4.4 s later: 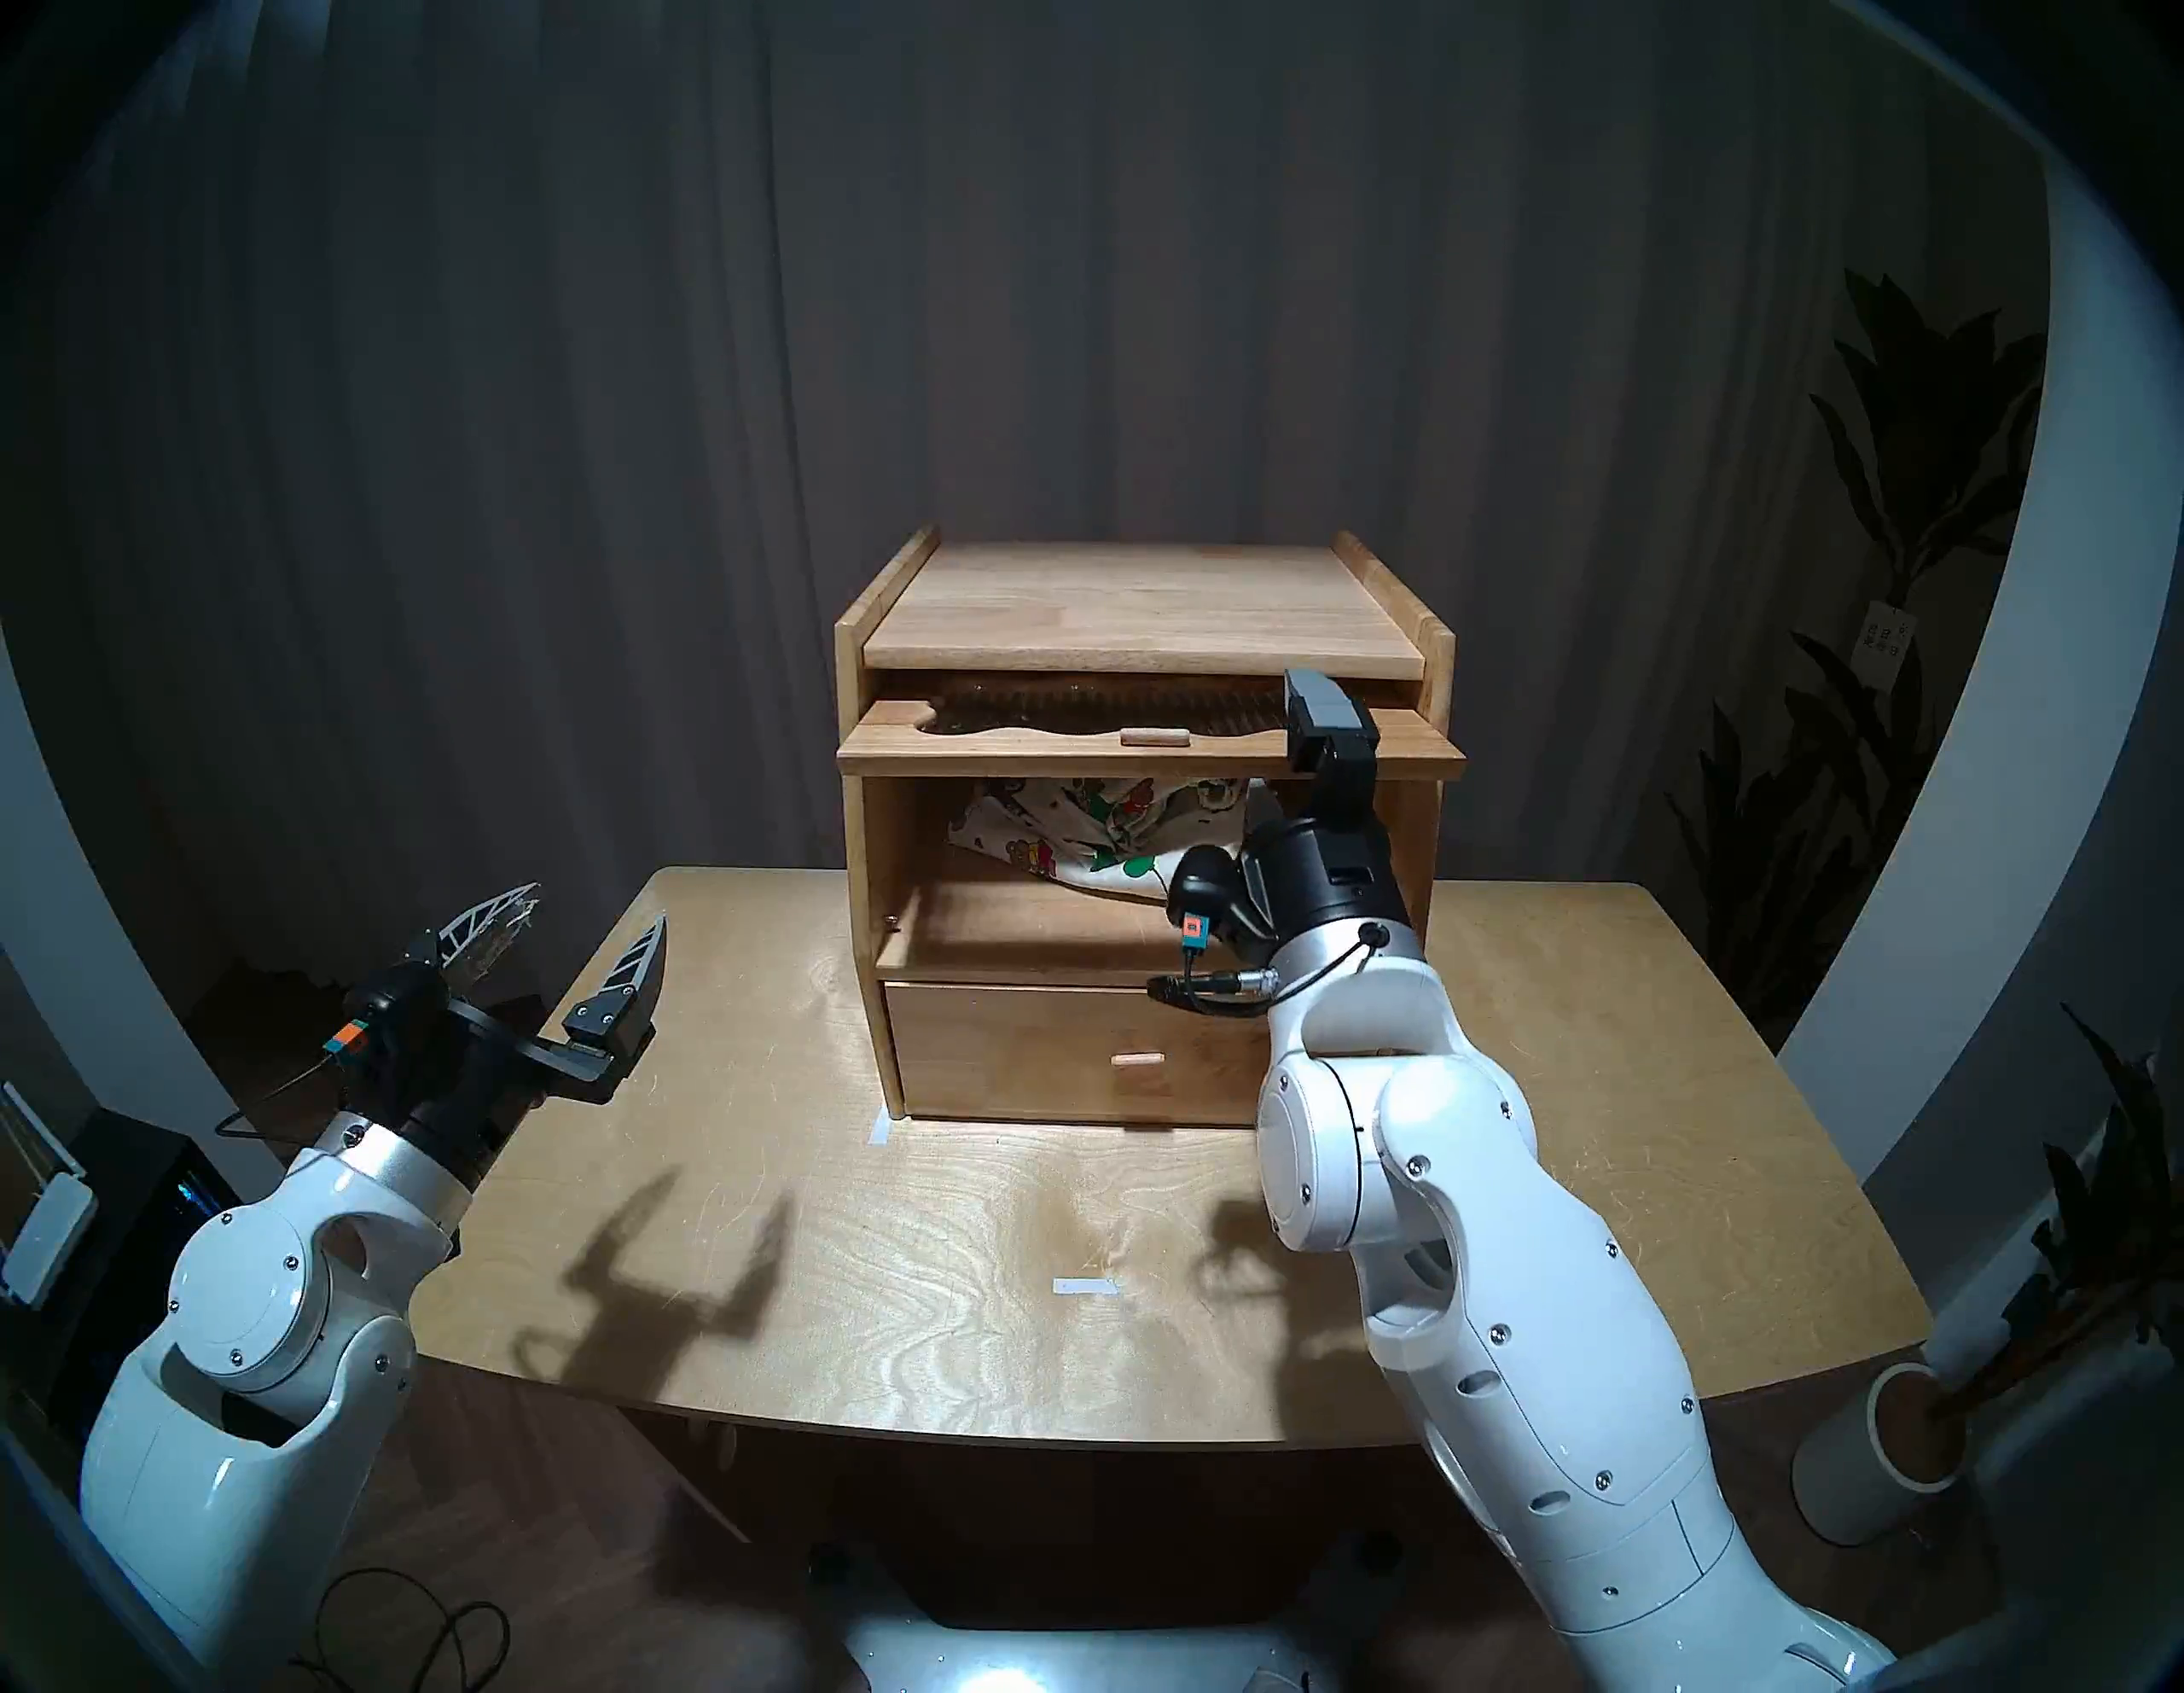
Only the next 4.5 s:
wooden cabinet door with ribbed window: [1147, 710] [1149, 730] [1151, 751] [1153, 771] [1148, 794] [1143, 816] stops
robot's right gripper: [1293, 671]/[1259, 767] [1261, 716]/[1255, 737] [1251, 745]/[1245, 762] [1280, 787]/[1274, 804] [1257, 872]/[1254, 885] [1185, 1075]/[1160, 1185] [1253, 908]/[1171, 1010] [1487, 786]/[1368, 855] [1654, 859]/[1532, 889] [1633, 892]/[1527, 896]

